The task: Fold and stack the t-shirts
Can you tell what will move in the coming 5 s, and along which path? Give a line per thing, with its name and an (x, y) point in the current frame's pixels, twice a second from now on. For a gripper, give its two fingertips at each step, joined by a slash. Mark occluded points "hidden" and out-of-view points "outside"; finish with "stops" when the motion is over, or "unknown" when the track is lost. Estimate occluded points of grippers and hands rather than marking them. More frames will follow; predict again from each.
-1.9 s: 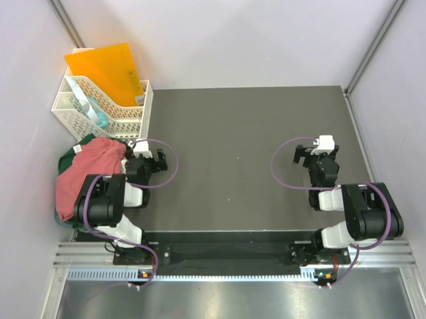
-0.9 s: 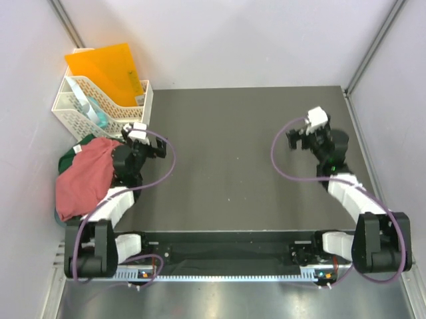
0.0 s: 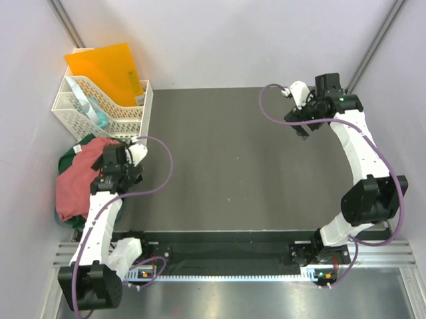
red t-shirt: (89, 175) (89, 174) (91, 173) (110, 163) (160, 149) (203, 148) (246, 146) (248, 154) (248, 158) (248, 158) (249, 153)
robot's left gripper: (101, 165)/(121, 178) (85, 177)/(107, 184) (106, 182)/(106, 182) (104, 101)/(104, 101) (192, 105)/(192, 105) (236, 64)/(236, 64) (240, 111)/(244, 132) (202, 116)/(213, 136) (153, 115)/(170, 127) (153, 117)/(170, 127) (159, 119)/(174, 130)
robot's right gripper: (298, 134)/(315, 116) (295, 138)/(309, 118) (290, 133)/(303, 112) (283, 127)/(299, 109) (294, 108)/(315, 96) (292, 108)/(314, 97) (292, 110)/(313, 99) (276, 144)/(286, 129) (264, 191)/(265, 170) (256, 194)/(257, 175) (262, 172)/(262, 172)

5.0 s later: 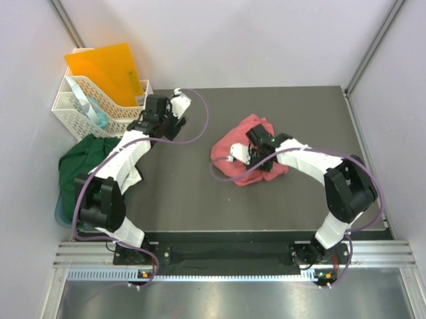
red t-shirt: (249, 152) (262, 134) (276, 128) (286, 124) (287, 122) (256, 118) (248, 130) (240, 141) (239, 149) (236, 148) (233, 150)
robot's left gripper: (160, 119)/(174, 130) (192, 132)/(198, 147) (236, 142)/(236, 157) (250, 145)/(251, 159) (252, 144)/(252, 144) (209, 101)/(209, 101) (191, 119)/(191, 119) (172, 118)/(172, 118) (189, 132)/(189, 132) (187, 128)/(187, 128) (172, 120)/(177, 140)
robot's right gripper: (263, 167)/(263, 167) (299, 109)/(300, 109) (309, 102)/(309, 101) (318, 93)/(318, 93) (318, 94)/(318, 94) (322, 100)/(322, 100) (313, 107)/(313, 107) (325, 108)/(325, 108) (303, 111)/(303, 111) (307, 106)/(313, 97) (312, 112)/(324, 95)

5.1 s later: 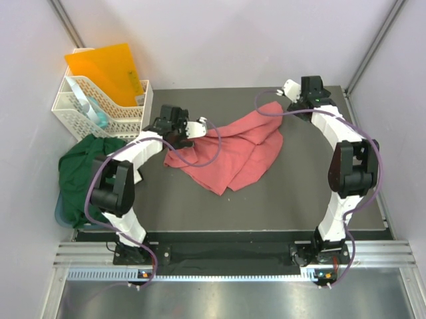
red t-shirt: (233, 151) (233, 151) (233, 151) (233, 151) (233, 151) (234, 149) (237, 145) (230, 139) (222, 133) (222, 132) (226, 119)
robot's left gripper: (174, 120)/(179, 141) (214, 146)/(214, 162) (217, 174)/(217, 189) (222, 181)/(221, 197) (220, 188)/(220, 193) (218, 179)/(218, 179) (205, 124)/(205, 124) (179, 87)/(179, 87) (173, 68)/(173, 68) (173, 67)/(173, 67) (162, 61)/(162, 61)
robot's right gripper: (311, 113)/(323, 96) (308, 118)/(320, 102) (305, 122)/(316, 105) (304, 122)/(315, 105) (303, 122)/(314, 106) (303, 122)/(314, 106) (302, 123)/(313, 107) (298, 125)/(309, 109) (266, 131)/(277, 115) (263, 120)/(264, 118) (281, 87)/(282, 86)

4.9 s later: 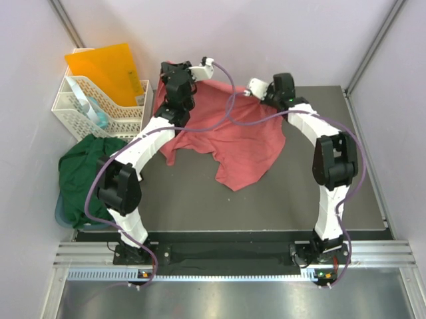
red t-shirt: (223, 126) (247, 71) (248, 79) (245, 119) (244, 135) stops
robot's left gripper: (164, 64)/(164, 64) (163, 28)/(163, 28) (164, 51)/(164, 51) (177, 150)/(177, 150) (164, 172)/(164, 172) (162, 171)/(162, 171) (164, 169)/(164, 169) (165, 167)/(165, 167) (166, 164)/(166, 164) stops
robot's right gripper: (276, 96)/(276, 96) (320, 7)/(321, 6) (326, 41)/(326, 41) (300, 150)/(300, 150) (301, 169)/(300, 162) (306, 160)/(308, 144) (312, 159)/(317, 143) (309, 187)/(314, 179) (309, 186)/(313, 179) (306, 179)/(308, 176) (313, 167)/(313, 167)

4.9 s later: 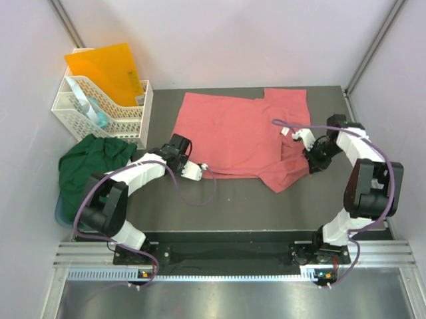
red t-shirt: (242, 137) (242, 135) (243, 134) (244, 132) (235, 150) (232, 156) stops
robot's left gripper: (166, 162)/(166, 162) (167, 161)/(167, 161) (166, 151)/(166, 151) (159, 154)/(159, 154) (153, 183)/(153, 183) (154, 183)/(146, 198) (167, 133)/(167, 149) (177, 113)/(177, 113) (180, 108)/(180, 108) stops
robot's right gripper: (310, 173)/(310, 172) (310, 151)/(310, 150) (309, 147)/(309, 147) (321, 157)/(321, 157) (334, 199)/(334, 199) (339, 208)/(337, 186) (313, 150)/(314, 148) (289, 119)/(289, 119) (282, 133)/(283, 133) (292, 127)/(292, 127) (301, 130)/(301, 130)

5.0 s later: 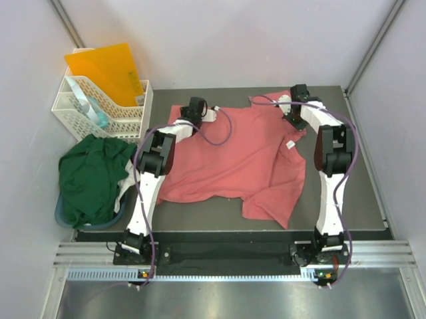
red t-shirt: (232, 156) (237, 153) (241, 150) stops
robot's left gripper: (181, 110)/(181, 110) (181, 105)/(181, 105) (177, 100)/(177, 100) (165, 93)/(169, 105) (158, 120)/(160, 137) (162, 162)/(161, 180) (168, 192)/(165, 209) (171, 198)/(168, 211) (168, 201)/(168, 201) (163, 187)/(163, 187) (165, 180)/(165, 180)
robot's right gripper: (301, 129)/(302, 129) (302, 117)/(303, 117) (305, 107)/(305, 107) (306, 106)/(317, 96) (300, 149)/(308, 133) (293, 191)/(294, 173) (292, 211)/(291, 193) (294, 223)/(290, 204) (293, 222)/(290, 204) (291, 228)/(285, 208) (296, 229)/(288, 210)

